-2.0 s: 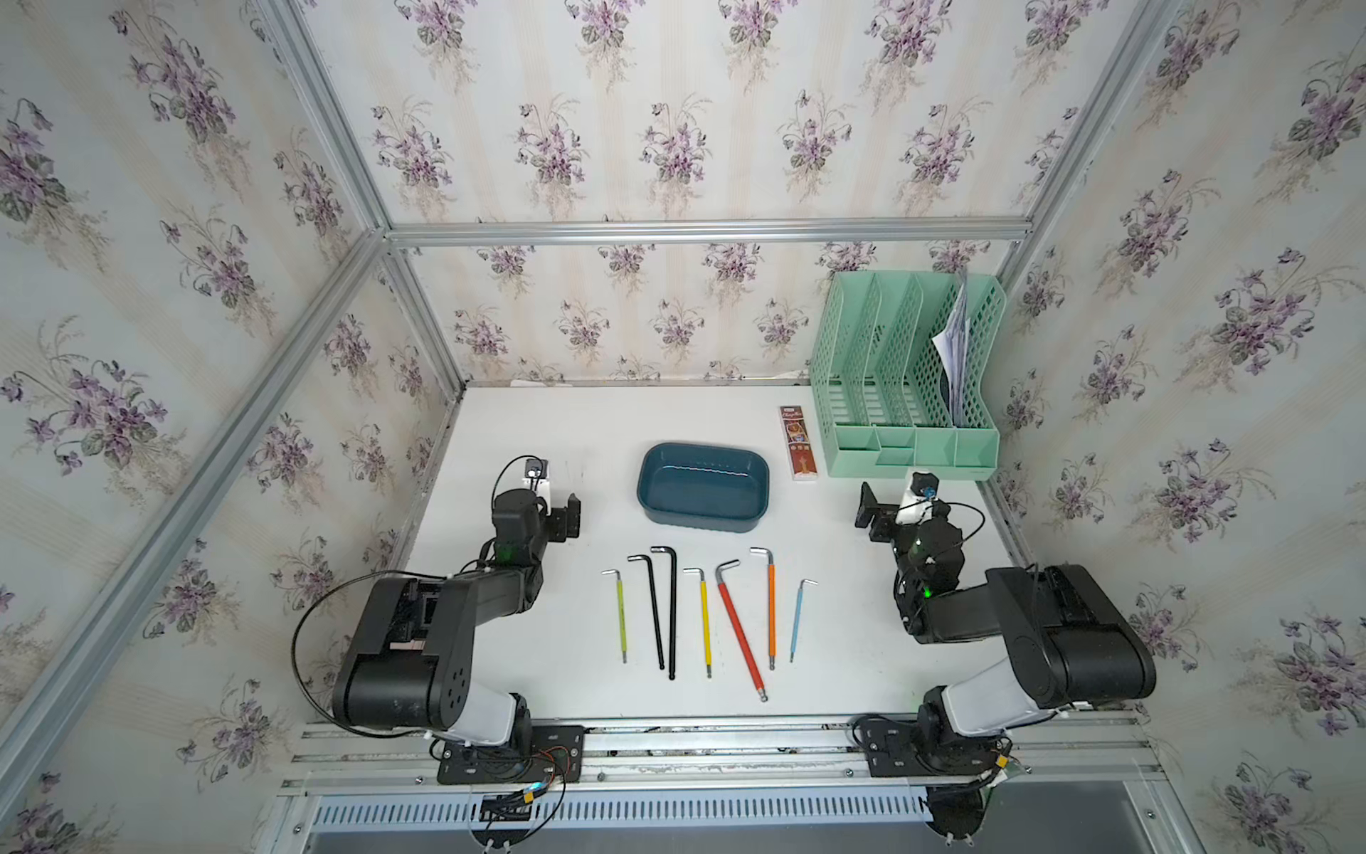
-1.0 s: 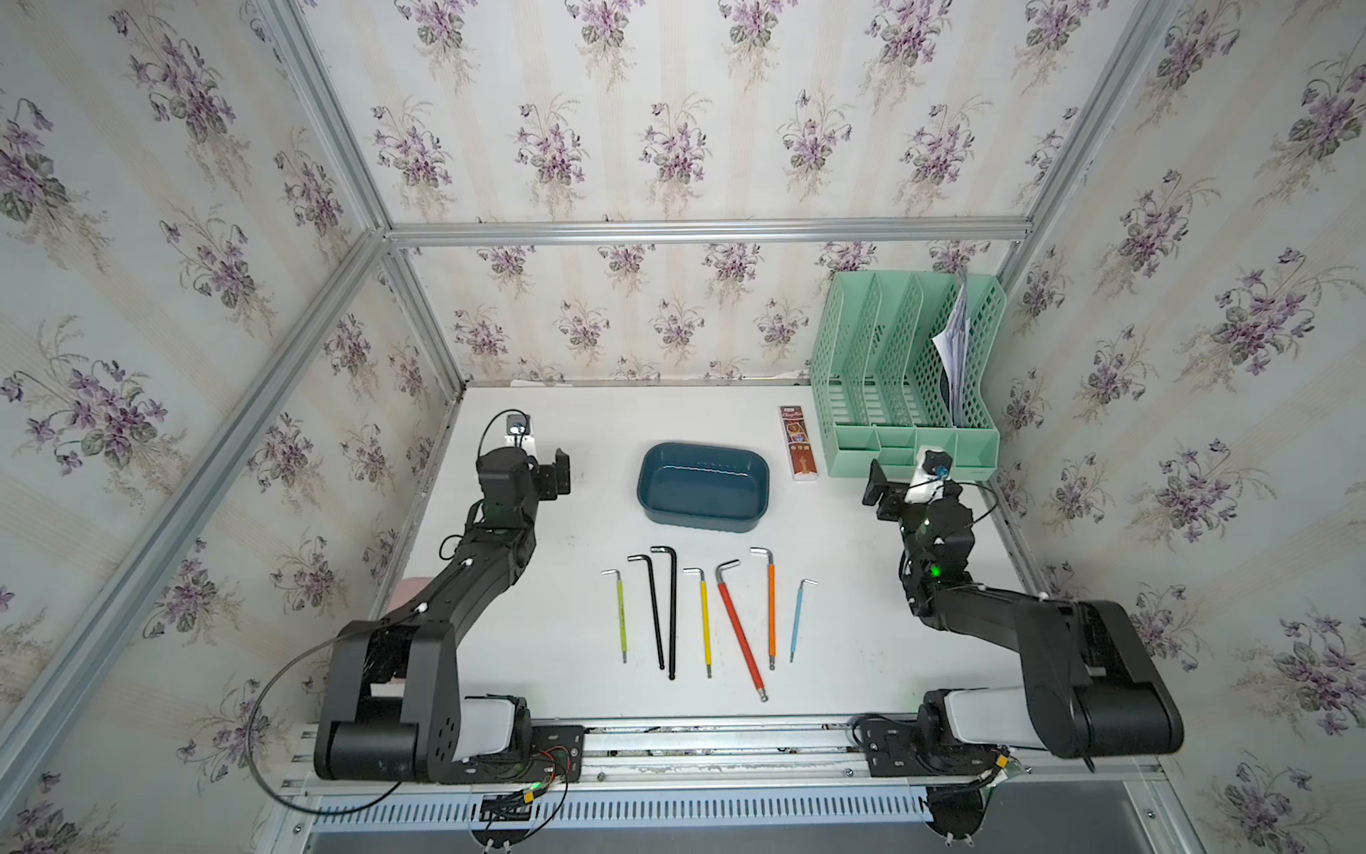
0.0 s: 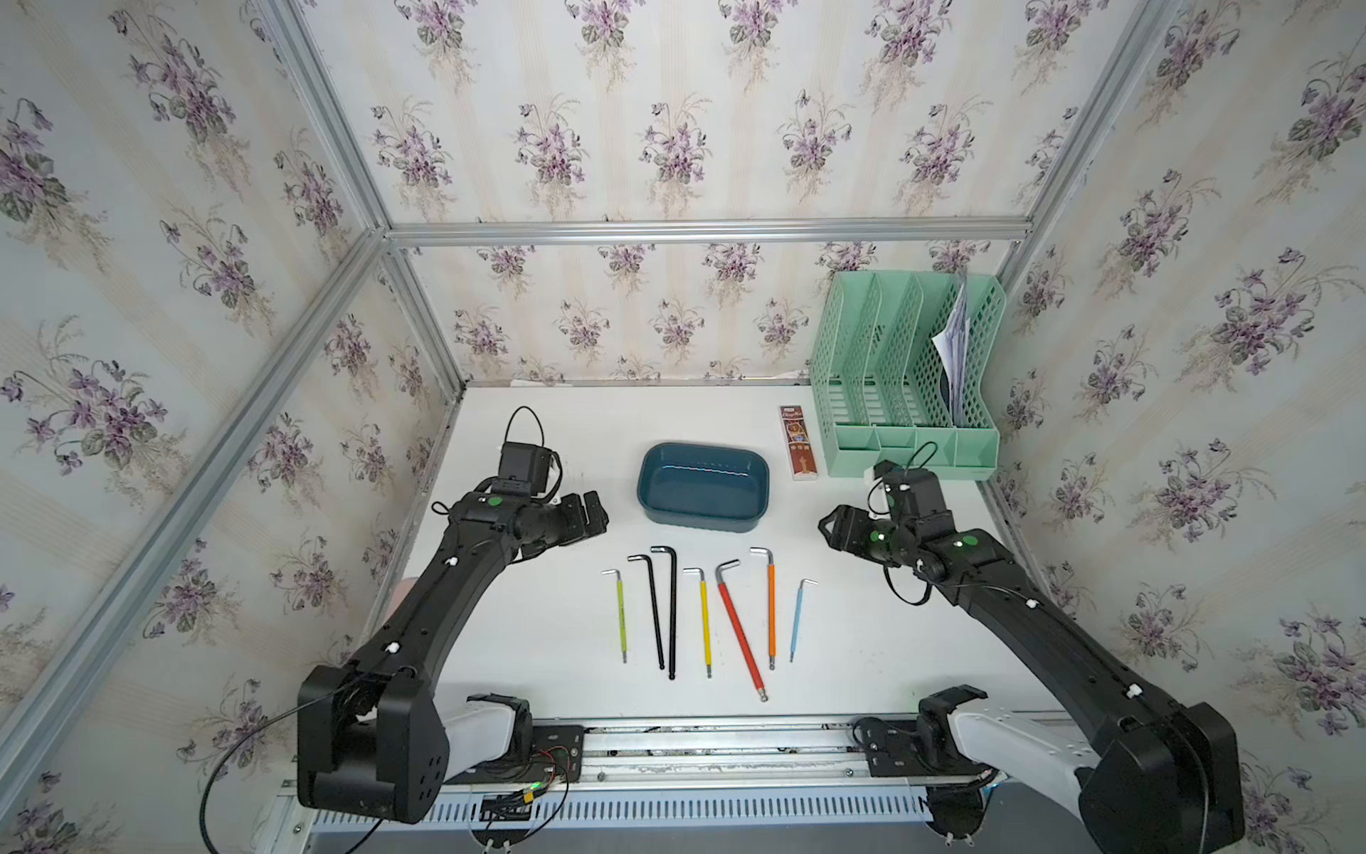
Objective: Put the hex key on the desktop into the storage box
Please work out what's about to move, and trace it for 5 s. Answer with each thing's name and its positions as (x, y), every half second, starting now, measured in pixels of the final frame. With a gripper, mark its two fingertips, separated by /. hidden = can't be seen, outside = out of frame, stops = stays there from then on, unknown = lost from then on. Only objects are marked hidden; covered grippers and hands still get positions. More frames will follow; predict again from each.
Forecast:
light blue hex key: (798, 619) (798, 619) (798, 619) (798, 619) (798, 619) (798, 619) (796, 613) (784, 582) (760, 529) (728, 483) (717, 474)
robot's left gripper: (558, 536)/(606, 516) (588, 535)/(636, 524) (592, 526)/(639, 518) (592, 529)/(639, 520) (599, 532)/(644, 525) (596, 531)/(641, 523) (591, 525)/(638, 515) (590, 508)/(637, 498) stops
robot's right gripper: (823, 520)/(854, 528) (792, 571)/(818, 575) (787, 598)/(808, 599) (781, 613)/(802, 613) (788, 622)/(806, 622) (797, 622)/(798, 622) (793, 612)/(796, 612) (784, 581)/(787, 581) (761, 527)/(763, 527) (725, 477)/(727, 477) (714, 470)/(716, 470)

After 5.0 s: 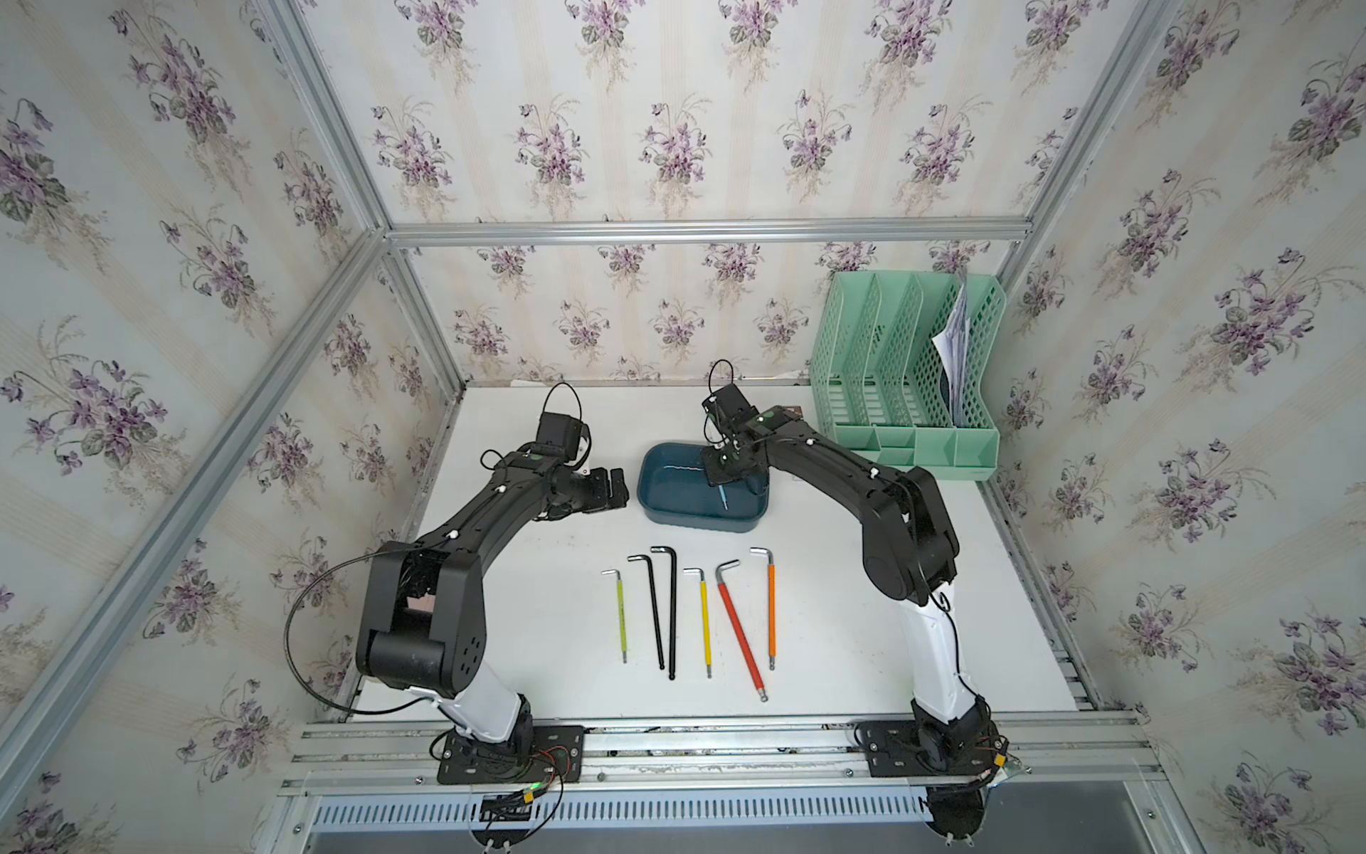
orange hex key: (771, 604) (771, 604) (771, 604) (771, 604) (771, 604) (771, 604) (771, 604) (771, 604) (777, 603) (781, 588) (774, 564)
robot's right gripper: (714, 471)/(716, 471) (711, 473)/(713, 472) (710, 486)/(726, 475) (747, 504)/(773, 496) (767, 570)/(791, 569) (766, 599)/(789, 598) (763, 607)/(784, 605) (765, 612)/(785, 611) (778, 606)/(778, 606) (778, 587)/(782, 586) (772, 565)/(776, 565)

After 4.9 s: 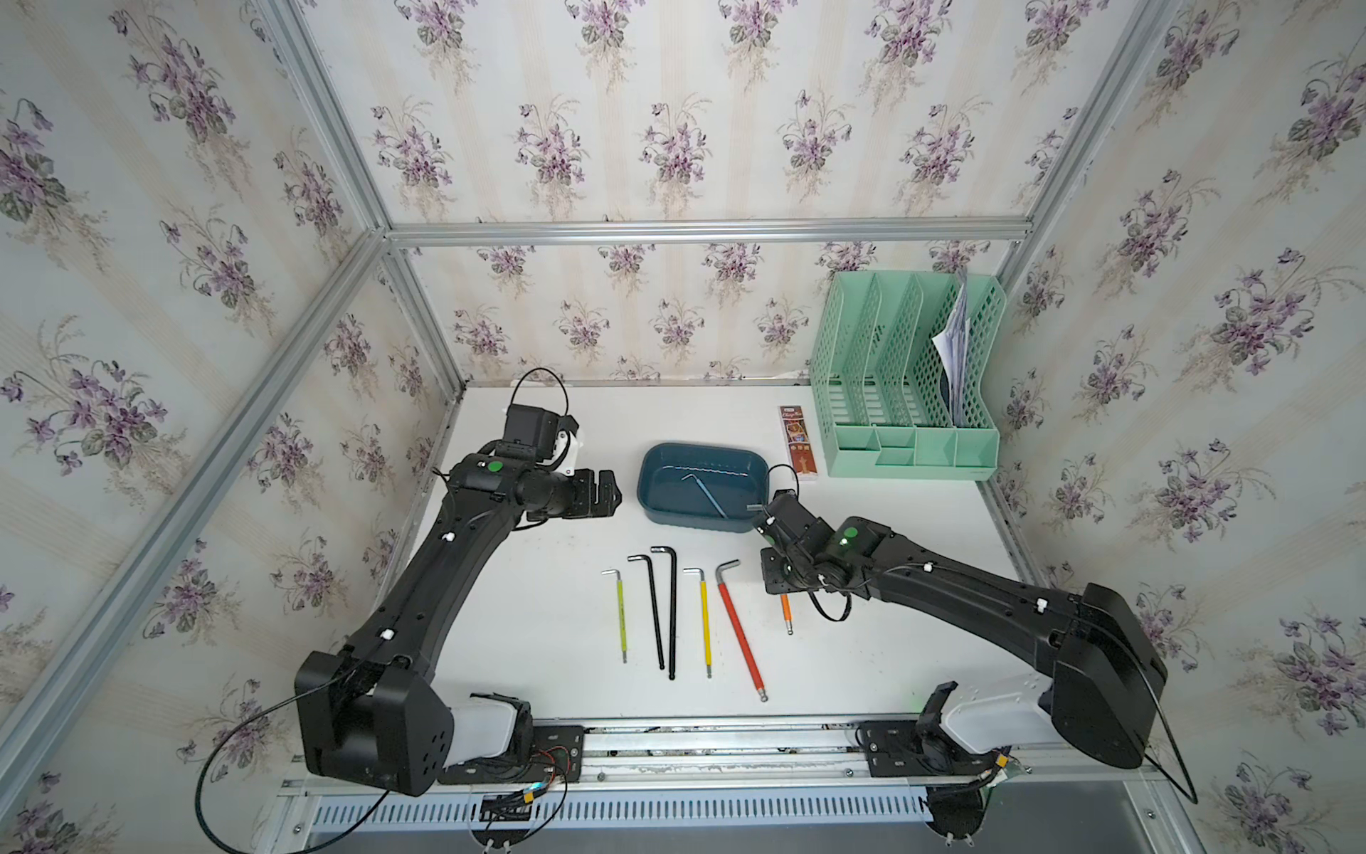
orange hex key: (777, 568) (764, 549) (739, 523) (724, 497) (724, 470) (716, 460) (711, 470) (708, 483) stops
robot's right gripper: (774, 568)/(778, 567) (763, 551)/(766, 550) (748, 534)/(752, 532) (717, 491)/(720, 489) (725, 468)/(728, 465) (715, 459)/(718, 457) (711, 472)/(714, 469) (708, 484)/(717, 473) (718, 469)/(738, 452) (748, 514)/(774, 505) (754, 567)/(777, 562)

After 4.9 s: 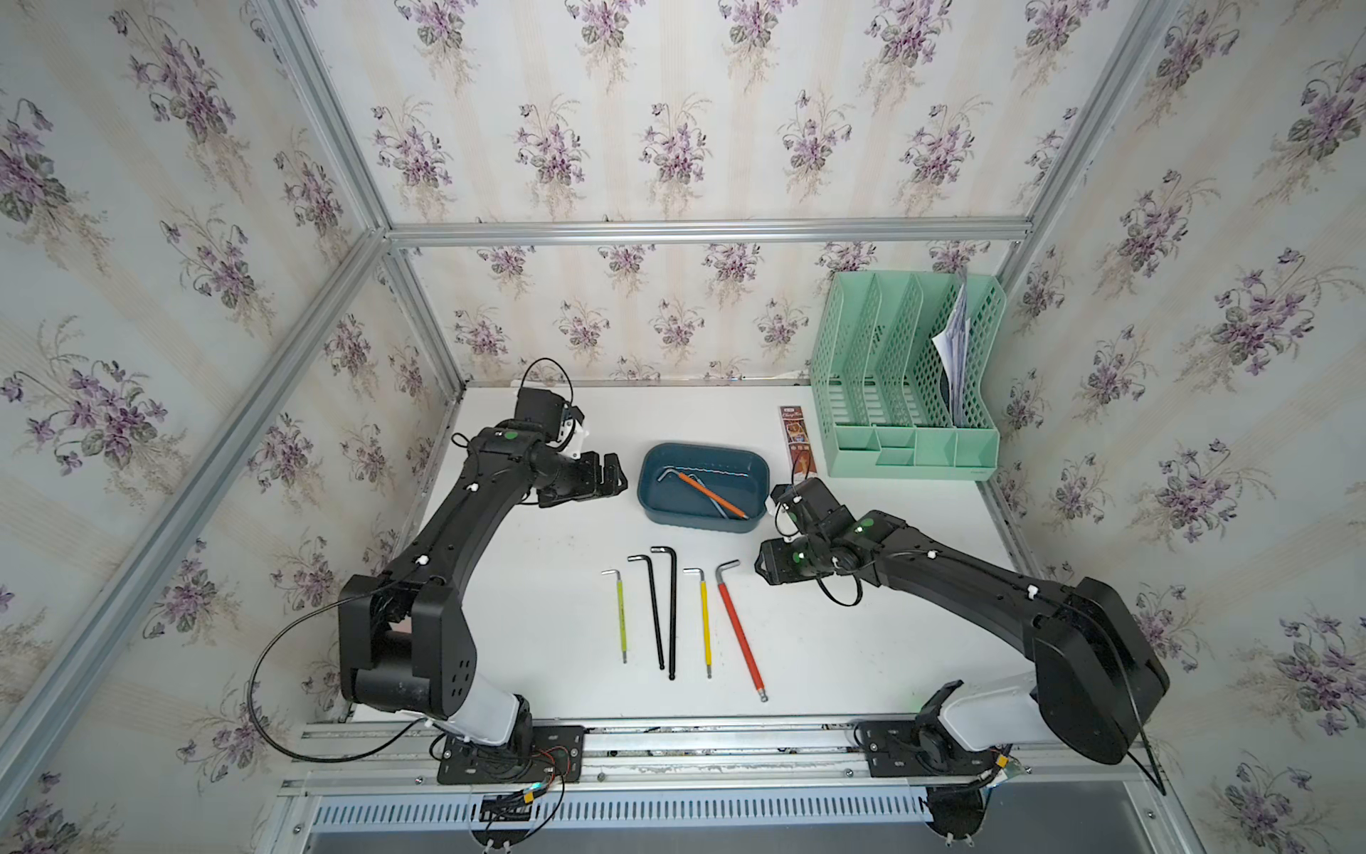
red hex key: (738, 628) (738, 628) (738, 628) (738, 628) (743, 628) (749, 628) (744, 576) (740, 524) (718, 487) (706, 470) (709, 477)
robot's right gripper: (755, 565)/(778, 560) (756, 569)/(778, 565) (734, 592)/(755, 586) (724, 607)/(744, 600) (722, 624)/(740, 615) (740, 619)/(741, 618) (733, 571)/(738, 568) (729, 514)/(734, 511) (710, 485)/(714, 481) (682, 455)/(685, 451) (701, 472)/(703, 468)

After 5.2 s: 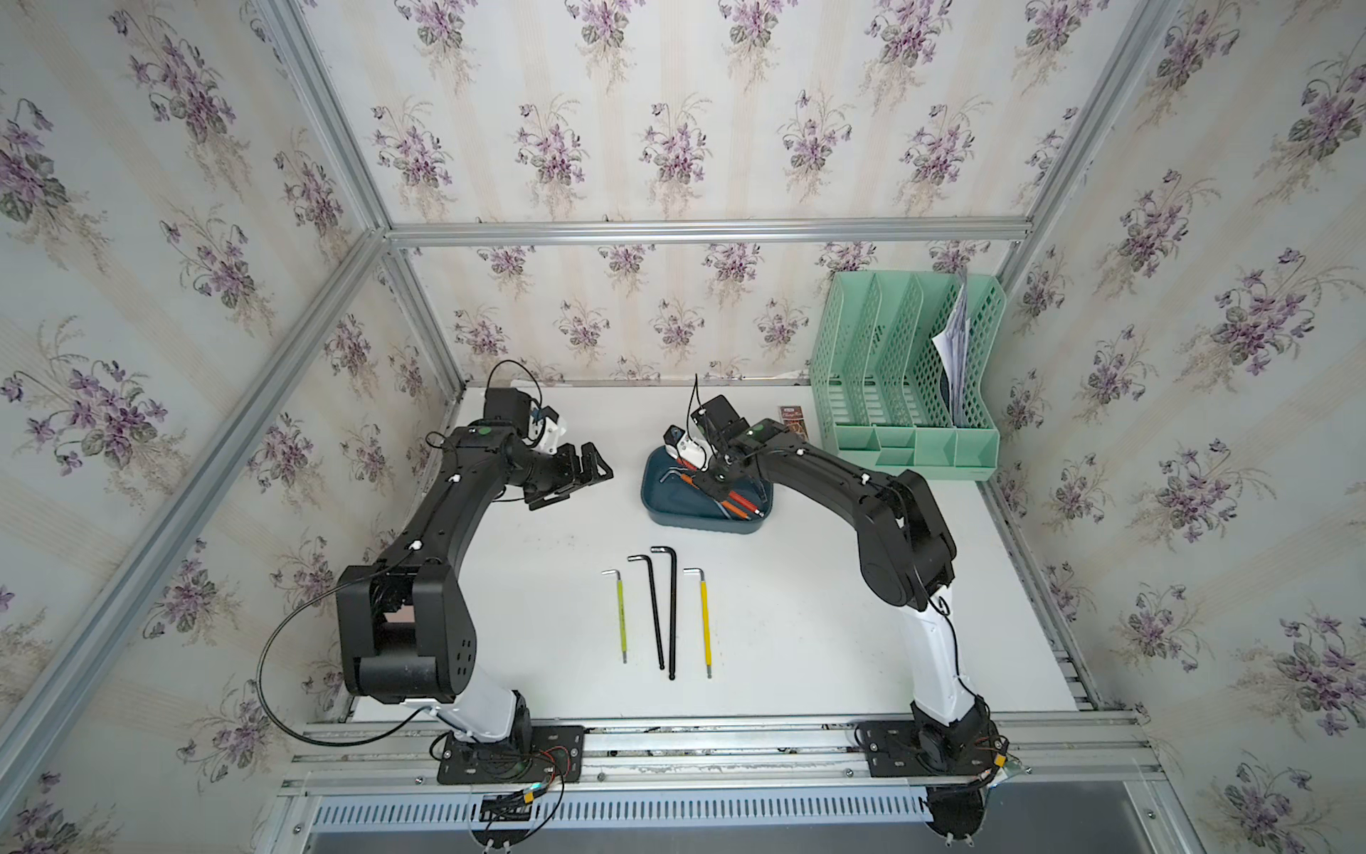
yellow hex key: (704, 619) (704, 619) (704, 619) (704, 619) (704, 619) (704, 619) (706, 619) (709, 619) (715, 610) (721, 561) (715, 493)
robot's right gripper: (704, 477)/(707, 473) (702, 473)/(711, 459) (712, 445)/(731, 433) (736, 558)/(758, 554) (709, 595)/(732, 590) (701, 611)/(721, 604) (694, 621)/(714, 614) (701, 630)/(715, 625) (711, 617)/(713, 616) (718, 563)/(721, 562) (713, 500)/(716, 498)

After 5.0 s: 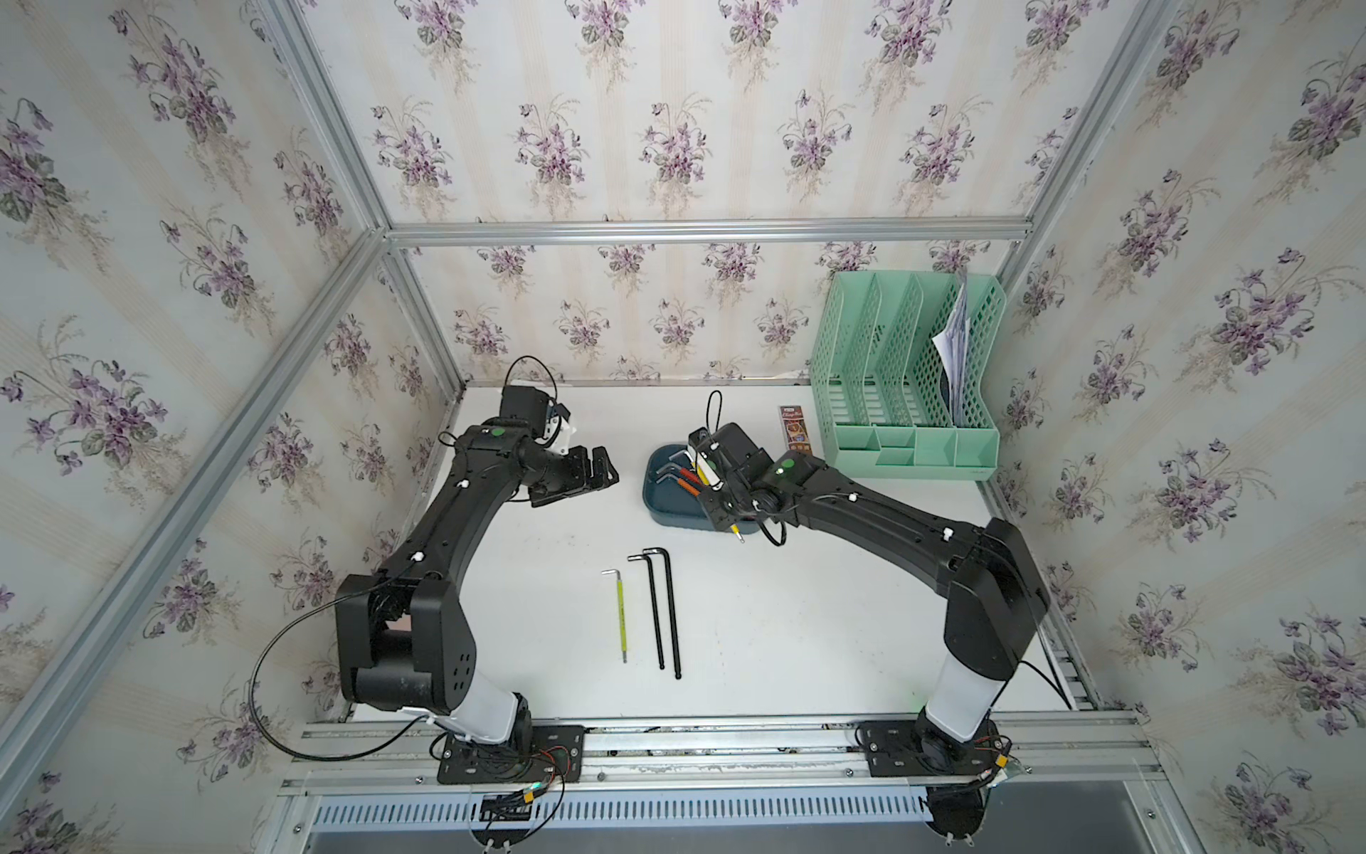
large black hex key: (670, 608) (670, 608) (670, 608) (670, 608) (670, 608) (670, 608) (672, 608) (688, 604) (708, 600) stops
robot's right gripper: (713, 500)/(716, 498) (706, 478)/(708, 476) (710, 483)/(711, 481) (712, 460)/(726, 445) (717, 520)/(734, 515) (677, 587)/(699, 582) (658, 603)/(681, 596) (688, 612)/(710, 603) (693, 604)/(714, 595) (690, 605)/(708, 594) (701, 586)/(704, 584)

